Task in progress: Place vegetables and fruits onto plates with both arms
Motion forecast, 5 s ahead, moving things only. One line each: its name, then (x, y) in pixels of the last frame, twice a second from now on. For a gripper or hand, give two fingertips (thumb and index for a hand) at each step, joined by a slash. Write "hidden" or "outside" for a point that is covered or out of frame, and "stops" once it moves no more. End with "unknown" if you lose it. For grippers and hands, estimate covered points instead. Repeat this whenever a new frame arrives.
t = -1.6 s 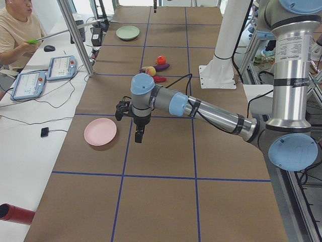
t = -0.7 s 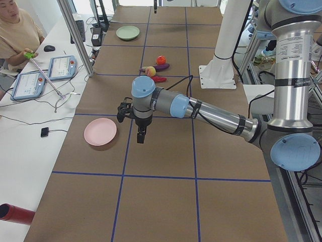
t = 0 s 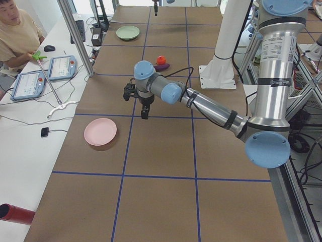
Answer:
red chili pepper: hidden hidden (156, 80) (156, 80) (156, 80) (156, 80) (156, 80) (154, 77) (146, 81) (136, 88) (135, 90)
hand on the left: (32, 53)/(35, 57) (33, 53)/(35, 57) (34, 52)/(36, 57) (34, 52)/(36, 57) (34, 52)/(36, 57) (34, 52)/(36, 57) (33, 52)/(36, 57) (32, 48)/(35, 51) (32, 45)/(35, 47) (33, 43)/(36, 44) (34, 45)/(36, 47)
robot's left gripper: (146, 119)/(149, 105) (155, 91)/(158, 80) (156, 85)/(159, 76) (154, 82)/(158, 74) (155, 83)/(158, 75) (156, 84)/(159, 76) (157, 83)/(159, 77) (156, 80)/(158, 77) (146, 78)/(147, 76) (138, 90)/(139, 87) (136, 94)/(137, 91)
robot's right gripper: (156, 17)/(156, 13) (156, 18)/(156, 15) (156, 19)/(155, 16) (155, 22)/(155, 18) (153, 27)/(154, 24) (154, 30)/(154, 27) (154, 31)/(155, 28) (153, 32)/(154, 29) (150, 40)/(153, 37) (155, 52)/(158, 48) (159, 59)/(163, 55)

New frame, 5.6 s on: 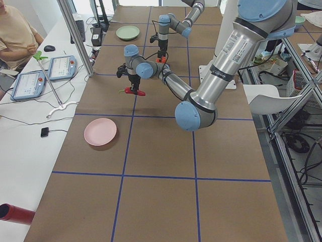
red chili pepper: (134, 92) (125, 100) (116, 109) (108, 119) (100, 130) stops
round red fruit: (161, 60) (159, 59) (155, 55) (145, 46) (134, 37) (128, 30) stops
robot's left gripper: (136, 94)/(137, 91) (131, 96)/(133, 93) (115, 115)/(117, 112) (102, 131)/(103, 127) (98, 133)/(100, 128) (97, 116)/(99, 106) (116, 94)/(116, 85) (133, 76)/(132, 68) (151, 67)/(150, 59) (164, 69)/(163, 62) (163, 70)/(162, 64)
robot's right gripper: (160, 62)/(164, 57) (160, 63)/(163, 59) (155, 57)/(158, 54) (144, 47)/(148, 44) (132, 38)/(136, 35) (127, 33)/(131, 29) (127, 31)/(130, 26) (127, 31)/(131, 26) (126, 30)/(130, 25) (127, 30)/(130, 25) (129, 29)/(132, 25)

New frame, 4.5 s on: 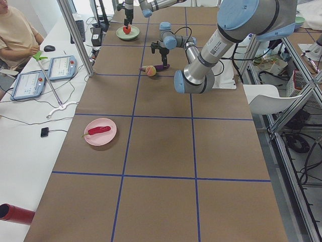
purple eggplant: (156, 68) (155, 63) (154, 59) (153, 55) (139, 65) (124, 77) (111, 96) (98, 116) (91, 131) (93, 134) (95, 137)
robot's left gripper: (164, 69)/(163, 62) (163, 71)/(162, 64) (163, 71)/(162, 66) (162, 60)/(162, 57) (151, 58)/(150, 55) (134, 79)/(133, 75) (114, 103)/(114, 99) (102, 123)/(101, 119) (102, 132)/(101, 128) stops
robot's right gripper: (127, 30)/(131, 25) (129, 29)/(132, 25) (130, 30)/(133, 25) (129, 30)/(133, 27) (136, 41)/(141, 38) (145, 54)/(150, 51) (149, 62)/(154, 59) (151, 65)/(156, 61) (151, 67)/(156, 63) (149, 70)/(154, 66) (149, 72)/(154, 68)

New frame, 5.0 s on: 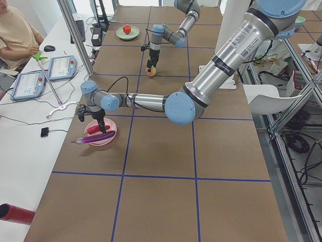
yellow-pink peach: (150, 71) (150, 71) (148, 67) (141, 52) (133, 37) (132, 34) (133, 33) stops
hand on the left: (36, 48)/(39, 50) (36, 48)/(39, 50) (36, 48)/(39, 50) (36, 48)/(39, 50) (36, 48)/(39, 50) (35, 50)/(37, 53) (34, 53)/(35, 56) (33, 55)/(33, 59) (33, 57)/(32, 61) (32, 58)/(31, 62) (31, 60)/(31, 64)
robot's left gripper: (105, 132)/(104, 126) (105, 128)/(103, 117) (106, 121)/(104, 111) (107, 119)/(104, 108) (109, 119)/(106, 109) (110, 119)/(107, 108) (110, 117)/(107, 107) (119, 118)/(117, 106) (135, 120)/(136, 107) (144, 131)/(146, 117) (150, 148)/(155, 133)
robot's right gripper: (149, 72)/(153, 68) (148, 73)/(154, 69) (147, 70)/(152, 67) (137, 52)/(142, 49) (130, 38)/(134, 35) (129, 34)/(133, 30) (129, 33)/(133, 28) (131, 22)/(136, 19) (142, 14)/(146, 11) (155, 11)/(157, 9) (161, 10)/(162, 7)

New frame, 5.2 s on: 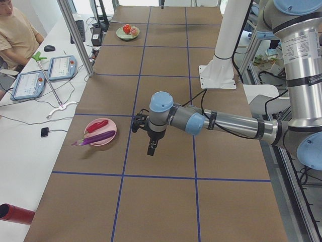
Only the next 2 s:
robot's left gripper: (151, 154)/(156, 139) (148, 155)/(152, 140) (146, 150)/(150, 135) (145, 148)/(149, 133) (144, 147)/(148, 132)

